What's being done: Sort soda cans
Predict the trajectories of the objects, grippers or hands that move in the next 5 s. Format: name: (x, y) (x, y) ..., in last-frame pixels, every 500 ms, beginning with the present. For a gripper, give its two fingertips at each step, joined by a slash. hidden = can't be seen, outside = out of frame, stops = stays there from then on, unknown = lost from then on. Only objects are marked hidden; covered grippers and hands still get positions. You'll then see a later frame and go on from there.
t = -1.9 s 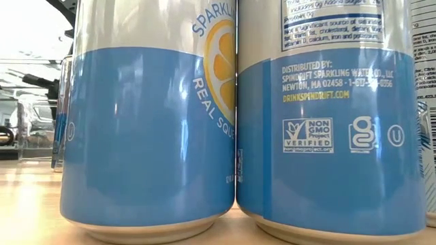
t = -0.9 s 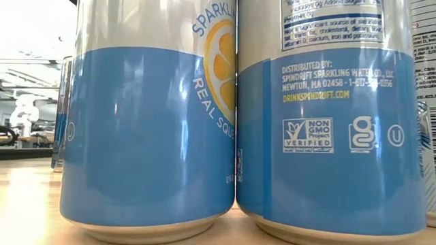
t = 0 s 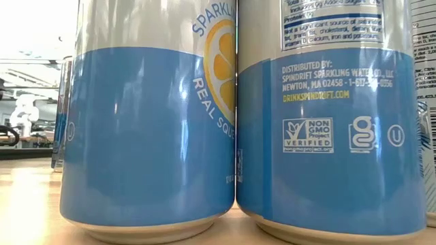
slim silver and blue can: (77, 114) (73, 114) (69, 113) (65, 113) stops

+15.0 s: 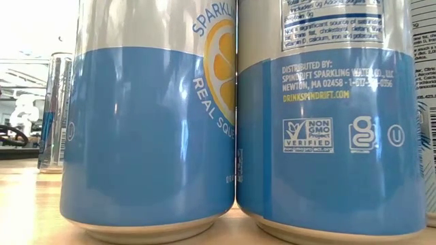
black gripper: outside outside (90, 64)/(112, 62) (84, 70)/(108, 70) (90, 73)/(114, 73) (96, 77)/(120, 77) (89, 76)/(114, 76) (72, 71)/(99, 71) (54, 88)/(89, 88) (54, 92)/(75, 92) outside

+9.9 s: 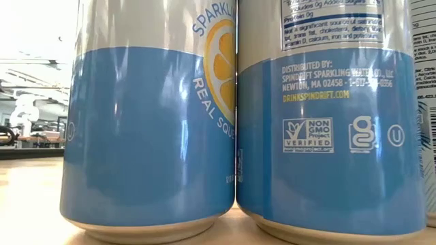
clear plastic bin: hidden hidden hidden hidden hidden hidden hidden hidden (76, 124) (62, 122) (59, 122)
black gripper: outside outside outside outside outside outside outside (90, 132)/(98, 132) (63, 134)/(71, 133) (47, 133)/(55, 134) (44, 133)/(59, 135)

